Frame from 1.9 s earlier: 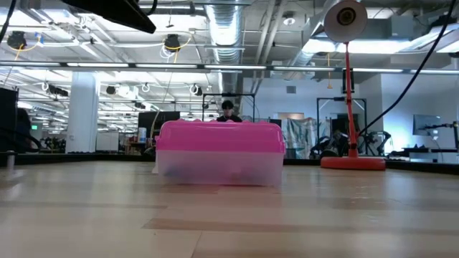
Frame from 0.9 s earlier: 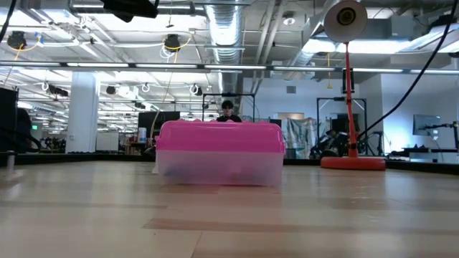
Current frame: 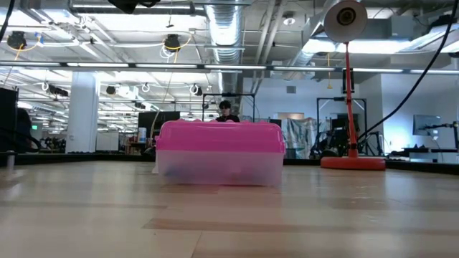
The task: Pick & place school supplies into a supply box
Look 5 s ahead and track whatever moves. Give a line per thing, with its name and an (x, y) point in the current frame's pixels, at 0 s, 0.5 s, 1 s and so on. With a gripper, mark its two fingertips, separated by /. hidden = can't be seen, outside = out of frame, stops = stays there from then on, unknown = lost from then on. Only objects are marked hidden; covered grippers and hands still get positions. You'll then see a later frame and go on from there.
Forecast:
robot's left gripper: outside outside outside (112, 0)/outside outside outside (97, 11)/outside (106, 12)/(96, 2) (117, 35)/(107, 28) (119, 53)/(109, 48) (119, 60)/(109, 55)

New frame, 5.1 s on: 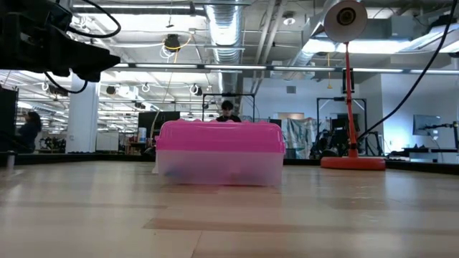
robot's right gripper: outside outside outside outside outside outside outside (375, 2)/(363, 12) (383, 9)/(371, 19) (388, 15)/(375, 25) (365, 54)/(358, 61)

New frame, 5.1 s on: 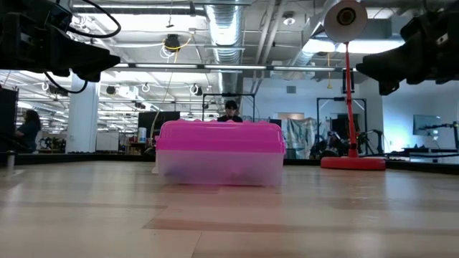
robot's right gripper: (363, 61)/(356, 67) (359, 69)/(353, 75) stops

